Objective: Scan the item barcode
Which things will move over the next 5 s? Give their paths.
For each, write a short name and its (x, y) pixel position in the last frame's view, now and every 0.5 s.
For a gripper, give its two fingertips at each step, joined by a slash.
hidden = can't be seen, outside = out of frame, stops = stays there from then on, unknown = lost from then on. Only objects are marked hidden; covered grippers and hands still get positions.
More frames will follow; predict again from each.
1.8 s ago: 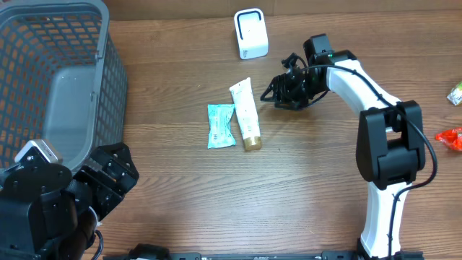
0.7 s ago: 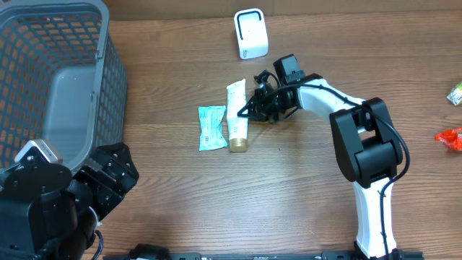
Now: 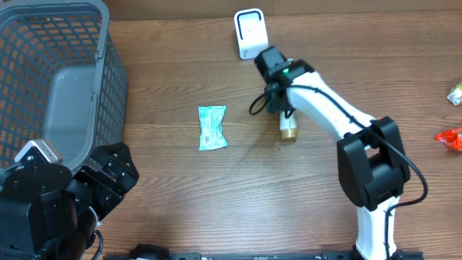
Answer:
white tube with gold cap: (287, 103) (269, 108) (269, 110) (269, 110) (252, 112) (248, 112) (247, 111) (249, 109) (260, 89) (254, 44) (250, 27)
robot's right gripper: (288, 104)/(288, 104) (252, 124)/(279, 119) (246, 100)/(274, 96) (284, 102)/(286, 102) (259, 108)/(262, 108) (249, 106)/(272, 109) (238, 107)/(260, 112) (249, 112)/(260, 115) (262, 94)/(265, 95) (257, 38)/(261, 38) (248, 32)/(251, 31)

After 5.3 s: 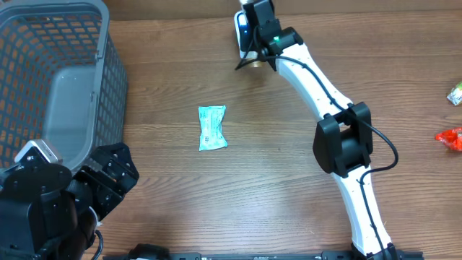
white tube with gold cap: (251, 30) (346, 21) (459, 52) hidden hidden hidden hidden hidden hidden hidden hidden
teal wipes packet: (212, 128) (212, 128) (212, 128) (212, 128) (212, 128) (212, 128) (212, 128) (212, 128) (219, 125) (254, 110) (291, 97)
robot's right gripper: (256, 34)/(259, 34) (372, 10)/(376, 11) outside outside outside (377, 61)/(384, 73) (260, 91)/(286, 91) (215, 104)/(238, 103) (214, 113)/(225, 113) (248, 103)/(248, 103) (309, 71)/(309, 71)

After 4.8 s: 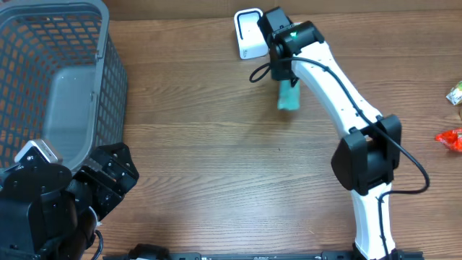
teal wipes packet: (289, 90) (293, 109) (295, 116) (295, 117) (295, 117) (295, 117) (295, 118) (287, 117) (246, 104) (252, 120) (262, 126)
robot's right gripper: (299, 71)/(299, 71) (304, 89)/(307, 89) (233, 121)/(262, 111) (273, 96)/(304, 88) (276, 92)/(299, 88) (275, 93)/(298, 89) (284, 101)/(296, 99) (288, 97)/(288, 97) (243, 77)/(243, 77) (267, 112)/(267, 112) (273, 108)/(303, 111)

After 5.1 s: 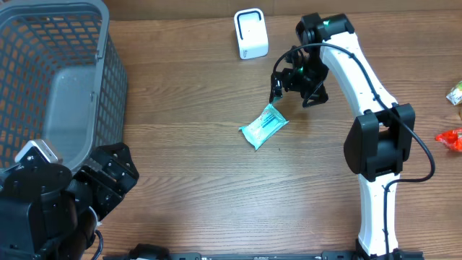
teal wipes packet: (263, 126) (263, 126) (263, 126) (261, 127) (259, 121) (253, 81) (246, 32) (264, 26) (356, 21) (434, 82) (440, 116)
robot's right gripper: (273, 104)/(304, 107) (254, 108)/(284, 116) (252, 118)/(276, 129) (254, 122)/(273, 132) (253, 125)/(264, 130) (253, 69)/(265, 73) (242, 19)/(256, 24) (246, 28)/(259, 33) (338, 7)/(351, 17) outside outside

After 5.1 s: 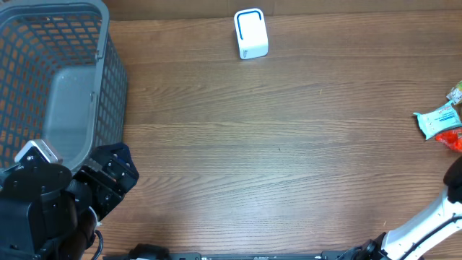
robot's right gripper: outside outside (362, 124)/(401, 145) (364, 155)/(407, 177) (359, 153)/(401, 170) (343, 145)/(381, 147) (333, 146)/(369, 144) (333, 148)/(368, 145) (340, 147)/(377, 145) (344, 146)/(382, 145) (347, 146)/(386, 145)

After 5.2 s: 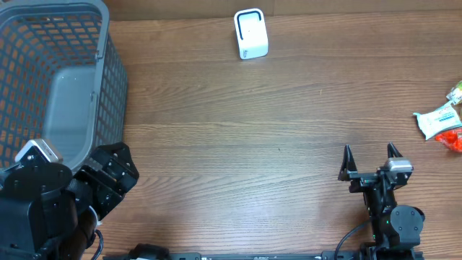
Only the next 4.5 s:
robot's left gripper: (88, 183)/(125, 148) (88, 183)/(125, 148) (88, 183)/(125, 148) (88, 183)/(125, 148) (118, 141)/(164, 137) (137, 147)/(178, 154) (139, 147)/(177, 151) (131, 154)/(168, 151) (134, 153)/(172, 152) (130, 154)/(168, 151)

